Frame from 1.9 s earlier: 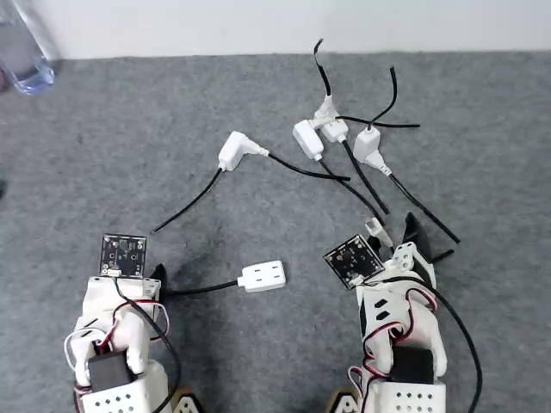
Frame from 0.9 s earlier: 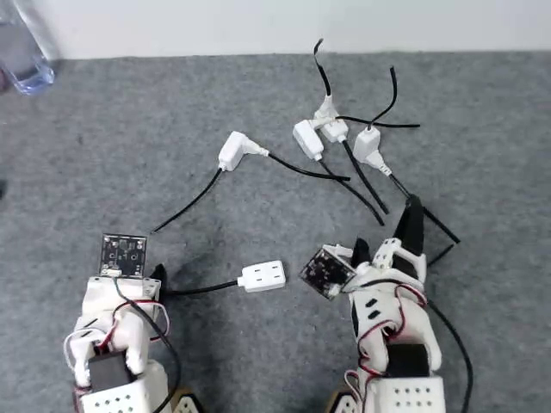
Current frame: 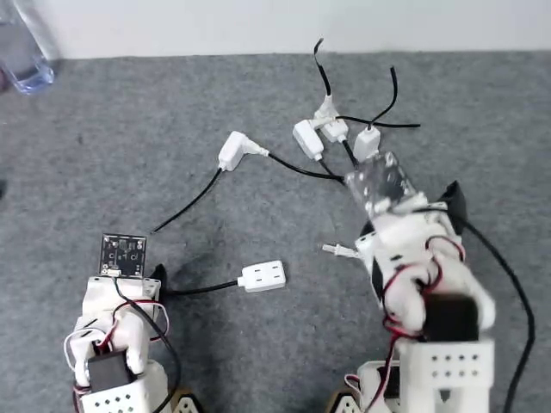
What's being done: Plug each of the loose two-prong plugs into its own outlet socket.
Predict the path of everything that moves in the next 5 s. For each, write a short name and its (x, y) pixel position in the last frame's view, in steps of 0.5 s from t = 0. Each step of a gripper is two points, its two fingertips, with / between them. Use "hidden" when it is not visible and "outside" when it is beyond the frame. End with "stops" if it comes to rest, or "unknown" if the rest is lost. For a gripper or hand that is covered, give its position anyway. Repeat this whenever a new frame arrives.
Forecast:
white two-prong plug with black cord: (344, 251) (344, 251) (344, 251) (344, 251) (344, 259) (344, 264) stops
right gripper: (370, 222)/(455, 182) (370, 234)/(430, 206) (362, 245)/(409, 219) (349, 249)/(391, 223) (340, 259)/(379, 232) (337, 265)/(375, 237) (334, 267)/(368, 239) (336, 276)/(359, 243) (342, 286)/(352, 246) (340, 285)/(350, 248) (339, 283)/(347, 251)

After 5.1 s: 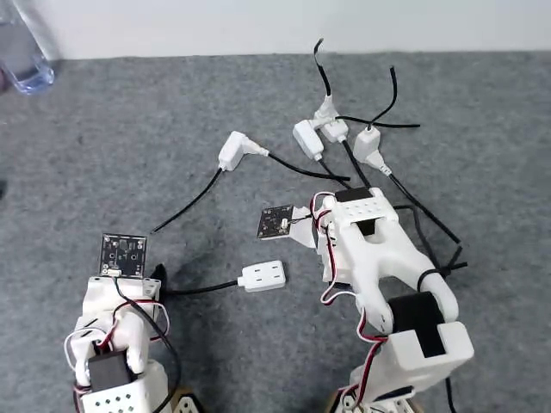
white two-prong plug with black cord: (343, 265) (343, 265) (341, 267) (339, 267) (335, 270) (329, 273) (325, 270) (319, 264) (314, 258) (307, 249) (302, 240)
left gripper: (148, 270)/(161, 265) (148, 270)/(161, 265) (148, 270)/(161, 265) (148, 270)/(161, 265) (148, 267)/(160, 261) (137, 256)/(146, 250) (143, 244)/(152, 241) (200, 242)/(209, 238) (257, 240)/(266, 235) (268, 238)/(277, 232) (268, 237)/(277, 232)
right gripper: (339, 283)/(346, 251) (339, 279)/(344, 256) (337, 275)/(341, 259) (336, 276)/(339, 260) (331, 279)/(335, 262) (325, 282)/(327, 264) (319, 279)/(322, 258) (313, 273)/(316, 250) (307, 268)/(311, 241) (299, 260)/(303, 234) (293, 253)/(297, 226)

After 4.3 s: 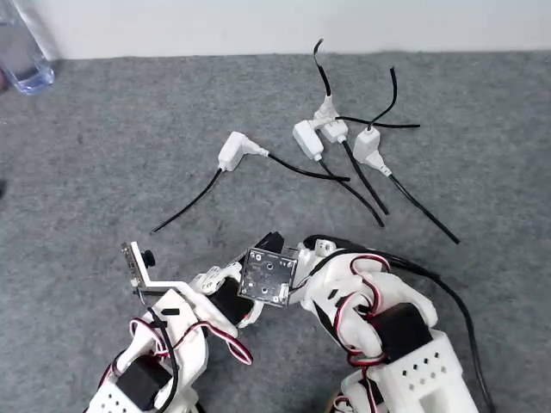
white two-prong plug with black cord: (309, 256) (305, 239) (298, 240) (300, 243) (304, 256) (304, 256) (300, 260) (297, 264) (296, 266) (302, 265) (332, 262)
left gripper: (269, 238)/(277, 233) (268, 237)/(276, 231) (269, 237)/(277, 232) (273, 241)/(282, 238) (275, 243)/(283, 242) (275, 243)/(283, 242) (273, 242)/(281, 241) (272, 241)/(279, 240) (270, 241)/(277, 240) (227, 217)/(235, 214) (225, 216)/(232, 214)
right gripper: (301, 265)/(305, 239) (296, 252)/(300, 225) (289, 254)/(293, 227) (291, 256)/(295, 228) (291, 268)/(300, 241) (291, 268)/(300, 241) (289, 271)/(299, 245) (287, 274)/(298, 249) (287, 275)/(298, 250) (293, 276)/(303, 253) (324, 273)/(334, 249)

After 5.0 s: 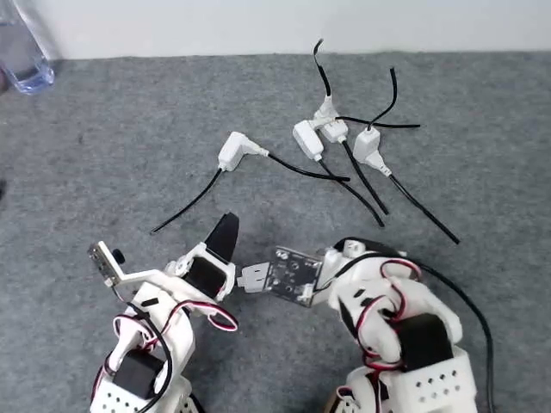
white two-prong plug with black cord: (332, 262) (346, 268) (324, 275) (322, 274) (318, 274) (313, 277) (310, 283) (309, 292) stops
left gripper: (225, 216)/(232, 214) (211, 236)/(219, 233) (172, 264)/(180, 262) stops
right gripper: (324, 273)/(334, 249) (340, 277)/(346, 257) (319, 284)/(325, 266) (318, 283)/(323, 264) (315, 282)/(320, 264) (313, 284)/(319, 266) (311, 289)/(316, 272) (307, 299)/(311, 282) (304, 304)/(306, 286) stops

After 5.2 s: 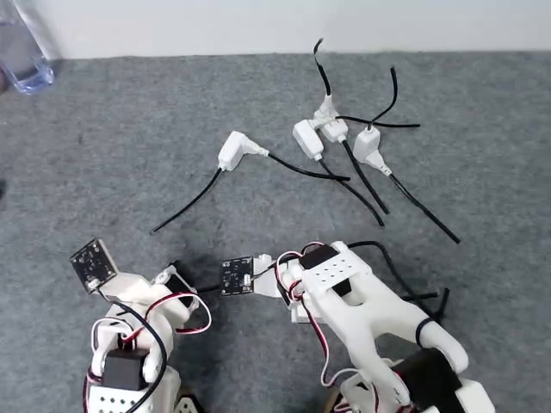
white two-prong plug with black cord: (307, 293) (306, 290) (305, 287) (305, 287) (304, 283) (303, 272) (306, 273) (306, 270) (301, 266) (301, 266) (305, 270)
left gripper: (170, 264)/(178, 261) (170, 264)/(178, 261) (170, 264)/(178, 261) (170, 264)/(178, 261) (170, 264)/(178, 261) (170, 264)/(178, 261) (189, 240)/(196, 236) (229, 251)/(237, 249) (261, 253)/(270, 252) (276, 264)/(284, 265) (282, 265)/(290, 267)
right gripper: (303, 303)/(304, 284) (301, 300)/(302, 280) (299, 297)/(300, 277) (299, 295)/(300, 276) (298, 293)/(300, 273) (294, 281)/(302, 262) (296, 281)/(306, 262) (295, 279)/(303, 255) (288, 276)/(293, 251) (286, 276)/(289, 246) (287, 280)/(293, 249)

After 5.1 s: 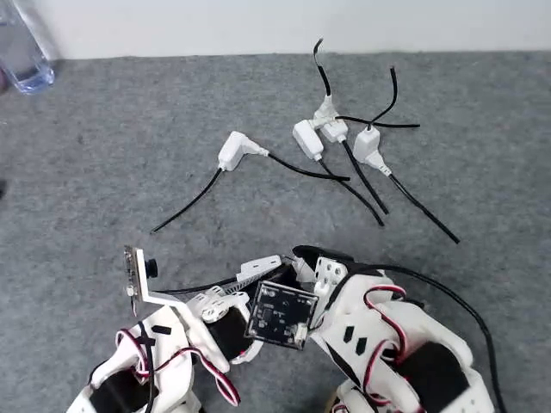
white two-prong plug with black cord: (306, 271) (309, 282) (309, 277) (308, 272) (306, 270) (301, 274) (301, 277) (304, 280) (310, 280) (318, 278) (328, 276)
left gripper: (283, 264)/(291, 267) (285, 264)/(293, 267) (280, 261)/(288, 263) (276, 258)/(284, 259) (272, 255)/(281, 255) (270, 251)/(279, 252) (271, 250)/(280, 251) (273, 250)/(282, 252) (272, 250)/(282, 252) (271, 252)/(281, 253) (216, 250)/(225, 249)
right gripper: (288, 281)/(294, 250) (290, 292)/(296, 258) (289, 285)/(297, 252) (287, 278)/(299, 247) (285, 276)/(297, 245) (281, 281)/(291, 250) (281, 285)/(290, 253) (283, 289)/(293, 255) (286, 285)/(298, 253) (291, 278)/(307, 248) (306, 279)/(320, 251)

